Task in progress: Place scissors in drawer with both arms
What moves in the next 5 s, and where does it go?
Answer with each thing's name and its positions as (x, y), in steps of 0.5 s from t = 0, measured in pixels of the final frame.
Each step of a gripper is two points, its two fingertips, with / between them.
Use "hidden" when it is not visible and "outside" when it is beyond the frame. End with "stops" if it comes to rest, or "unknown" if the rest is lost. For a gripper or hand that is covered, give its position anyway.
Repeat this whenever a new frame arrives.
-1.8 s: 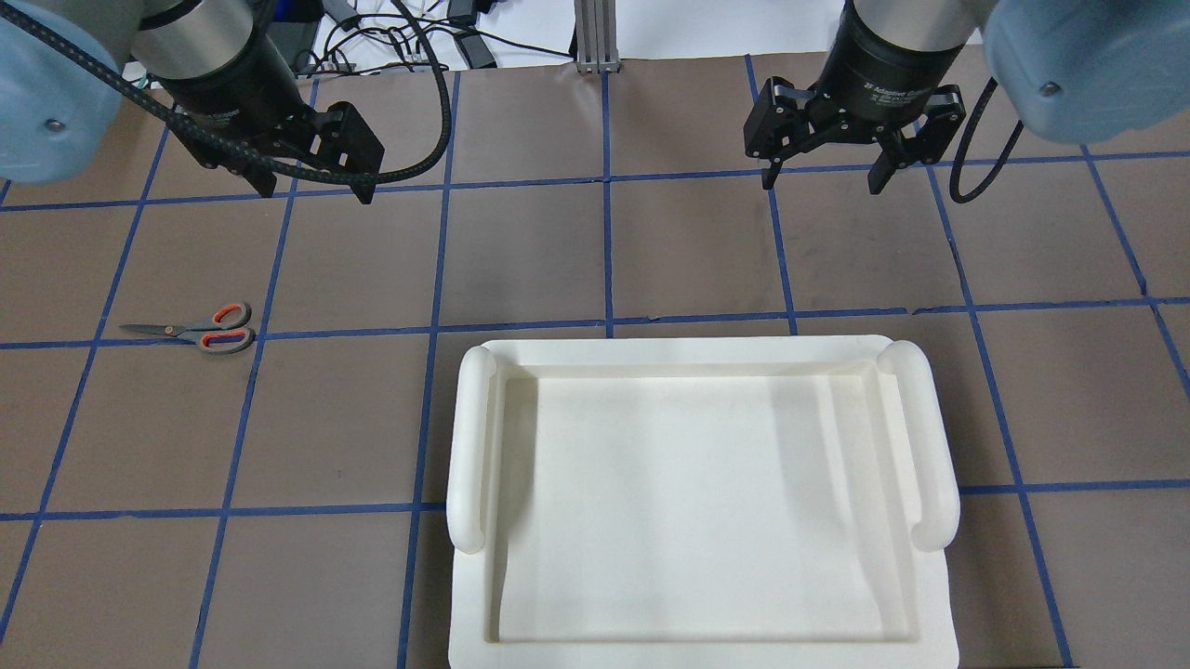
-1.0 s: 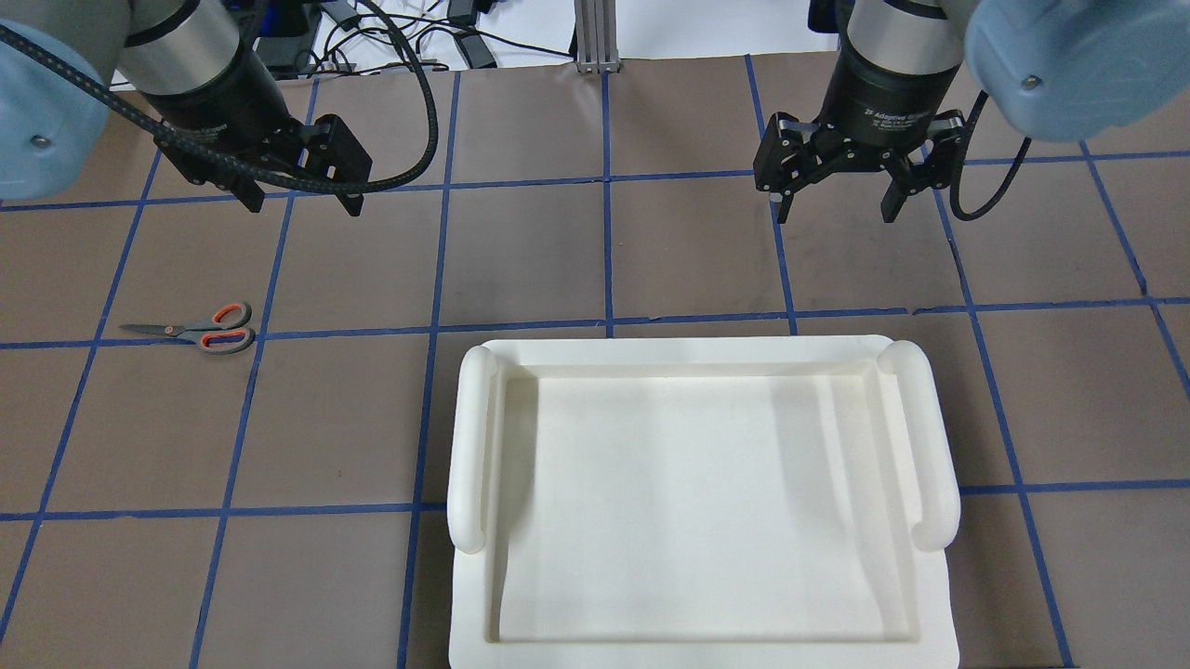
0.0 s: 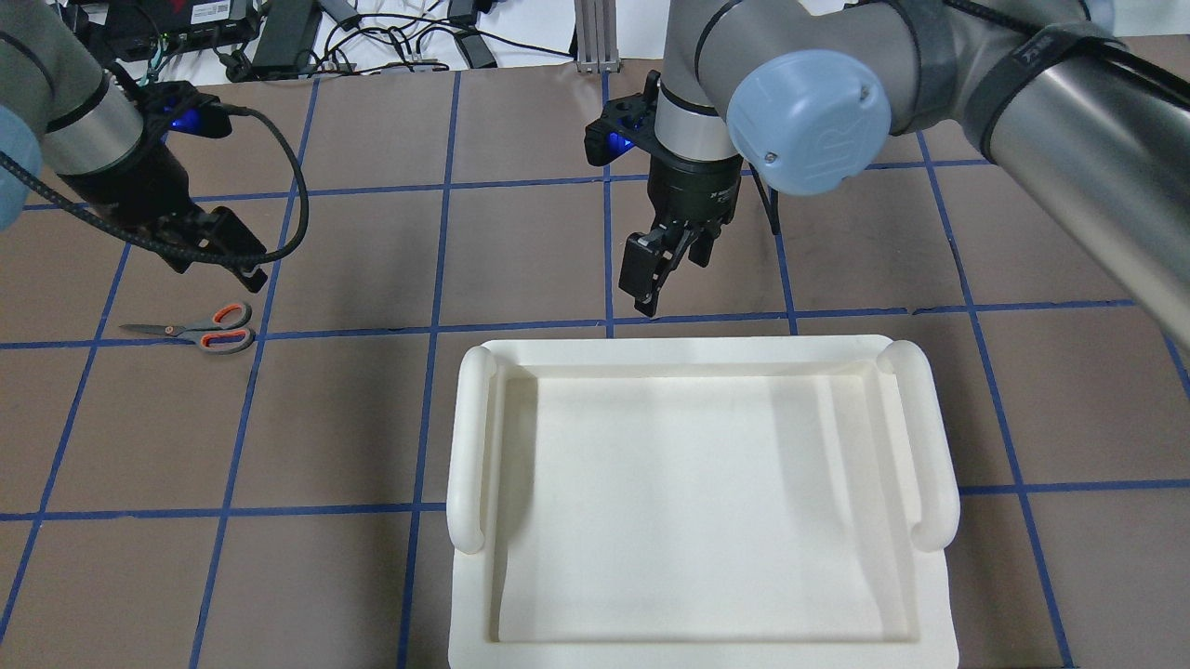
orange-handled scissors: (193, 329) (193, 329) (193, 329) (193, 329) (193, 329) (193, 329) (193, 329) (193, 329) (186, 319) (173, 297) (180, 277)
robot's left gripper: (194, 267)/(263, 284) (158, 288)/(204, 321) (149, 281)/(156, 336) (153, 286)/(144, 343) (184, 297)/(168, 349) (195, 307)/(175, 358) (200, 315)/(183, 357) (196, 326)/(188, 345) (190, 313)/(182, 332) (179, 291)/(171, 310) (188, 266)/(179, 285)
robot's right gripper: (647, 308)/(699, 264) (660, 316)/(673, 265) (670, 329)/(668, 285) (680, 352)/(674, 311) (687, 361)/(679, 323) (691, 367)/(682, 328) (690, 368)/(681, 330) (687, 367)/(678, 330) (684, 354)/(678, 328) (691, 336)/(684, 315) (689, 315)/(682, 296)

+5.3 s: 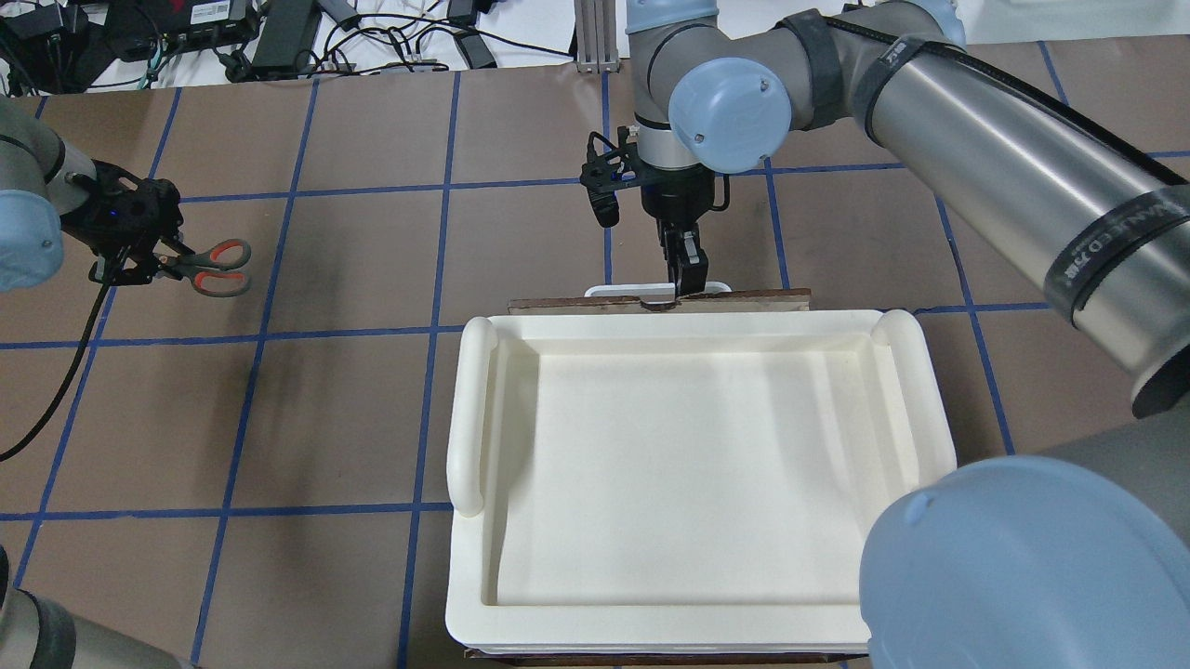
orange-handled scissors: (186, 266) (188, 262) (185, 260) (182, 258) (181, 259) (181, 260) (180, 260) (181, 260) (193, 255) (221, 242) (299, 216)
wooden drawer with white handle: (664, 368) (664, 355) (664, 340) (663, 327) (662, 318) (661, 308) stops
robot's left gripper: (192, 258)/(182, 277) (193, 254)/(183, 274) (192, 252)/(182, 271) (190, 250)/(180, 269) (187, 248)/(177, 268) (187, 251)/(177, 271) (188, 252)/(178, 272) (188, 251)/(178, 271) (198, 245)/(188, 265) (219, 236)/(209, 257) (288, 210)/(278, 232)
robot's right gripper: (685, 304)/(678, 286) (684, 291)/(678, 274) (681, 278)/(674, 262) (683, 260)/(677, 243) (680, 248)/(674, 231) (678, 240)/(672, 222) (681, 236)/(673, 210) (697, 225)/(682, 173) (729, 187)/(715, 126) (812, 169)/(808, 94) (887, 193)/(919, 111)

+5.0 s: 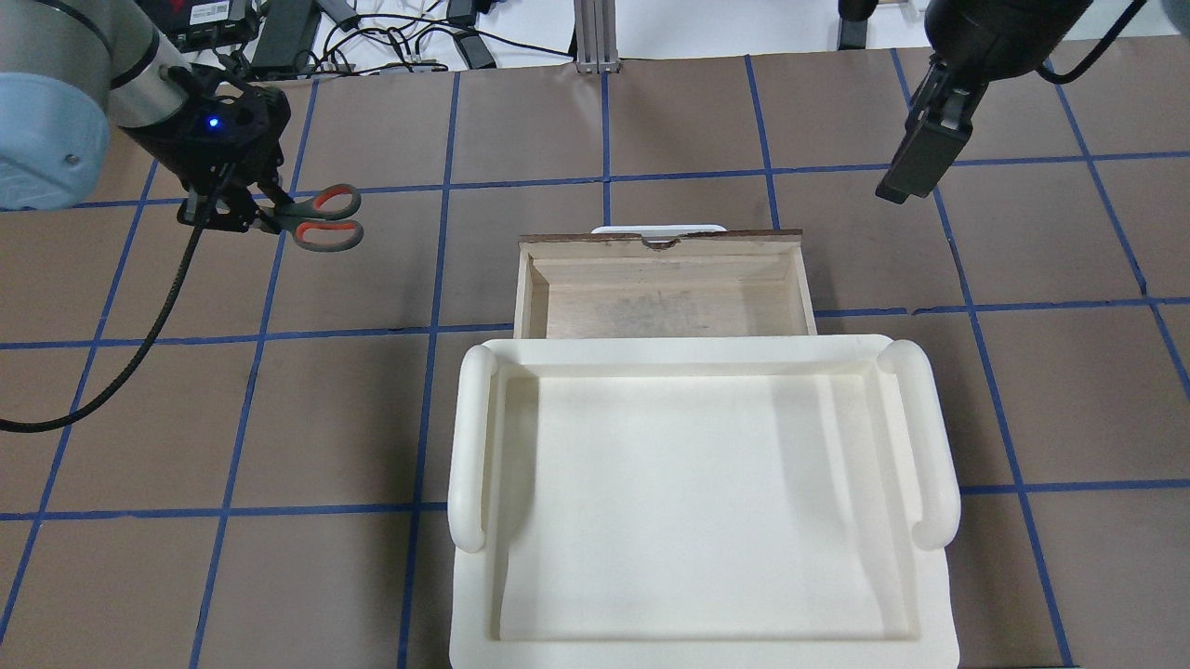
orange-handled scissors: (299, 216) (395, 229) (491, 242) (573, 260) (625, 287) (657, 312) (666, 323) (676, 334) stops
robot's left gripper: (288, 210)/(278, 232) (395, 216)/(388, 239) (494, 236)/(492, 259) (564, 256)/(566, 279) (618, 284)/(621, 306) (641, 310)/(644, 332) (658, 329)/(661, 350) (664, 343)/(667, 365) (665, 348)/(668, 369) (666, 339)/(671, 374) (663, 314)/(669, 357)
robot's right gripper: (887, 193)/(919, 111) (897, 223)/(949, 148) (904, 203)/(995, 148) (901, 190)/(1011, 155) (901, 178)/(1013, 144) stops

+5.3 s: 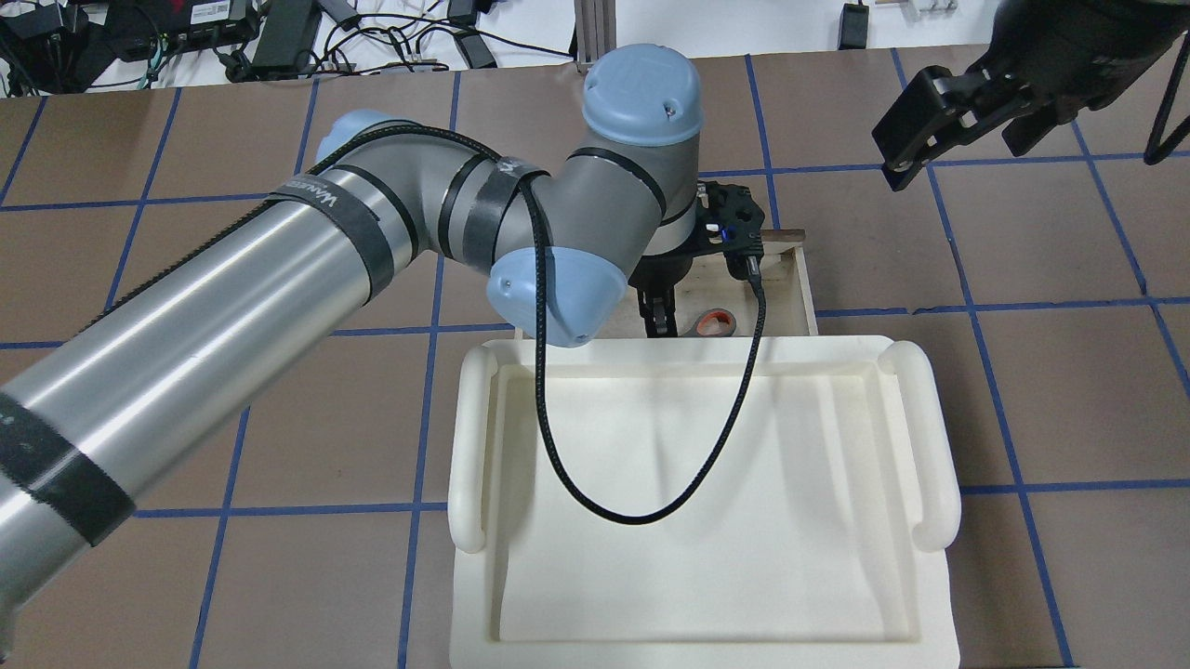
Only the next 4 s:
robot's left gripper: (653, 296)/(660, 341) (601, 246)/(610, 291) (501, 192)/(514, 231) (382, 152)/(415, 198) (330, 164)/(407, 192) (314, 219)/(405, 224) (298, 253)/(392, 250) (289, 243)/(385, 239) (288, 243)/(385, 239)

